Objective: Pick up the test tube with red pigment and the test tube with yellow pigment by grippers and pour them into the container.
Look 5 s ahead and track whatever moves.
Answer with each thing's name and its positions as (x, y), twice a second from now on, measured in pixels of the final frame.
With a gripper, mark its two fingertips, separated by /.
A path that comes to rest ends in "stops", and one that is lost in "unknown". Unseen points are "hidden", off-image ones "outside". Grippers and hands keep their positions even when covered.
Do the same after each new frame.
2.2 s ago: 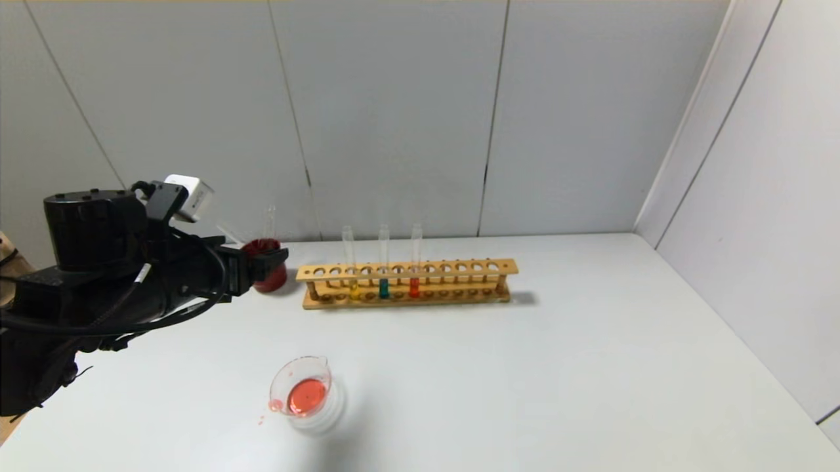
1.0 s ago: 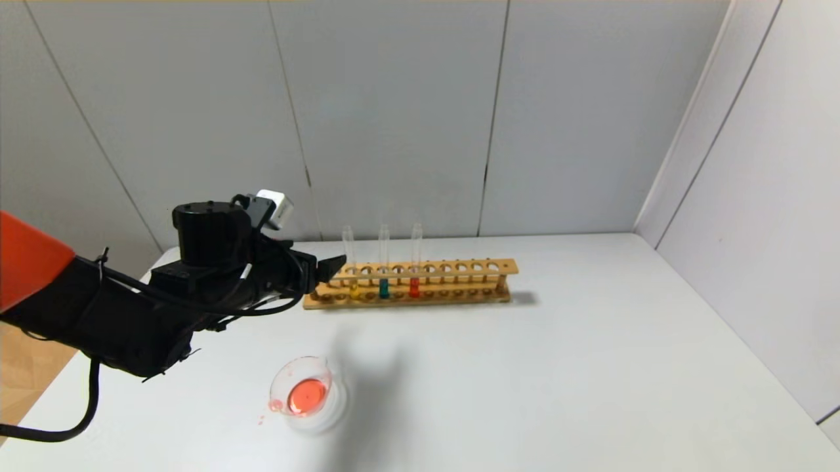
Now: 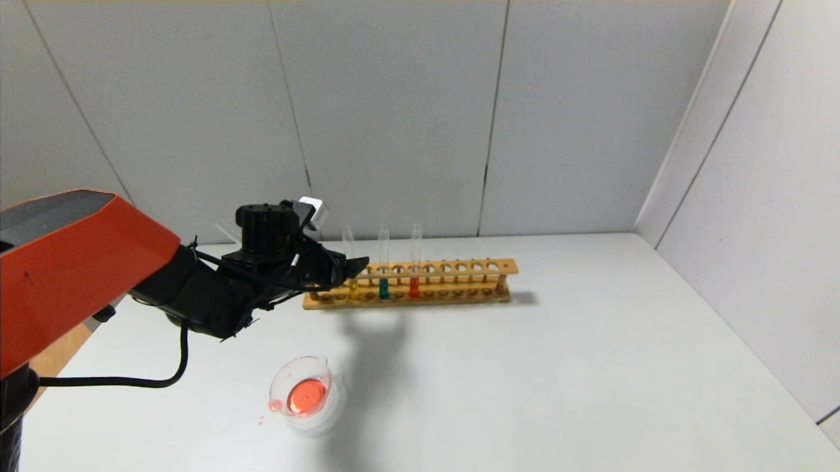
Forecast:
test tube with yellow pigment: (350, 264) (350, 264) (347, 253) (342, 237) (323, 208) (279, 179) (234, 198) (217, 245) (220, 271) (223, 285) (216, 288)
robot's left gripper: (322, 243)/(366, 254) (332, 245)/(369, 254) (348, 248)/(355, 250) (343, 239)/(349, 241) (322, 179)/(329, 182) (275, 154)/(283, 159) (236, 181)/(244, 189) (224, 231)/(230, 242) (236, 262)/(240, 274) (229, 267)/(232, 279) (224, 276)/(226, 287)

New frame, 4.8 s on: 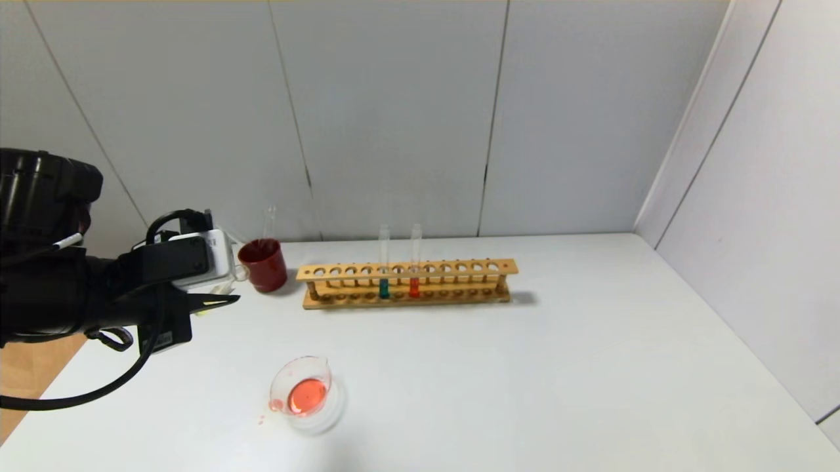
test tube with yellow pigment: (220, 291) (208, 283) (197, 283) (194, 292) (198, 297) (206, 298) (220, 293) (227, 291) (222, 290) (221, 293) (228, 296)
robot's left gripper: (230, 277)/(232, 288) (221, 263)/(222, 275) (208, 275)/(209, 287) (203, 286)/(203, 298) (215, 296)/(214, 308) (221, 286)/(220, 297) (238, 280)/(238, 291) (236, 282)/(235, 293) (228, 280)/(225, 291) (229, 285)/(226, 296) (234, 289)/(230, 299)

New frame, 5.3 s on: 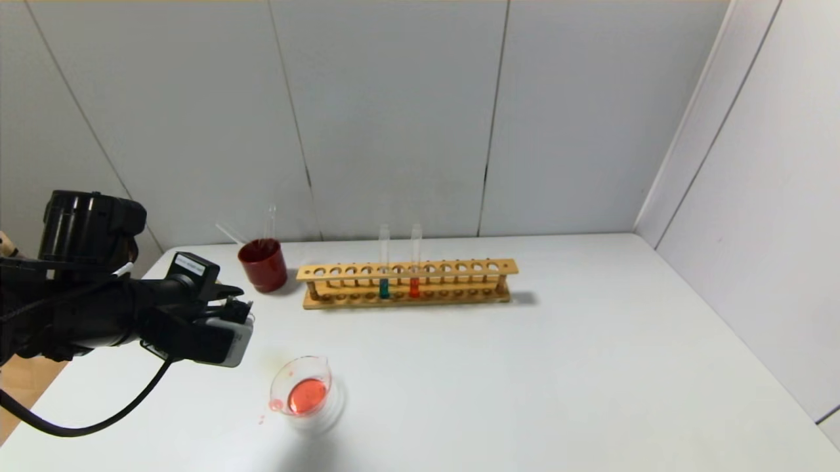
test tube with yellow pigment: (231, 298) (235, 298) (238, 299) (245, 300) (251, 300) (255, 300) (257, 300) (261, 301) stops
robot's left gripper: (238, 291)/(234, 301) (242, 292)/(238, 303) (244, 290)/(240, 301) (251, 291)/(248, 301) (258, 291)/(254, 301) (261, 291)/(257, 301) (263, 291)/(259, 300) (268, 293)/(264, 303) stops

